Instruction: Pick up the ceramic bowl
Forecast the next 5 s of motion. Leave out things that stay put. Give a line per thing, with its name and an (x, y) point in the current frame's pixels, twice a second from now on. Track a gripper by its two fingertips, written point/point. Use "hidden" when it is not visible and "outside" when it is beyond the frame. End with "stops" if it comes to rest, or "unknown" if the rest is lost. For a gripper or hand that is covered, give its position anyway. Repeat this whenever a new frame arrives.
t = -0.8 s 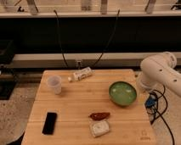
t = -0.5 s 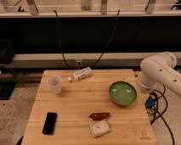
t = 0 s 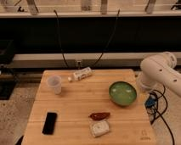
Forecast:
robot's right gripper: (139, 104)/(134, 84) (139, 104)/(134, 84) (138, 106)/(131, 86) (138, 107)/(130, 87) (139, 109)/(130, 90) (139, 111)/(129, 92) (139, 113)/(129, 95) (137, 114)/(128, 96) (136, 114)/(127, 97) (136, 114)/(126, 97) (132, 109)/(128, 101)

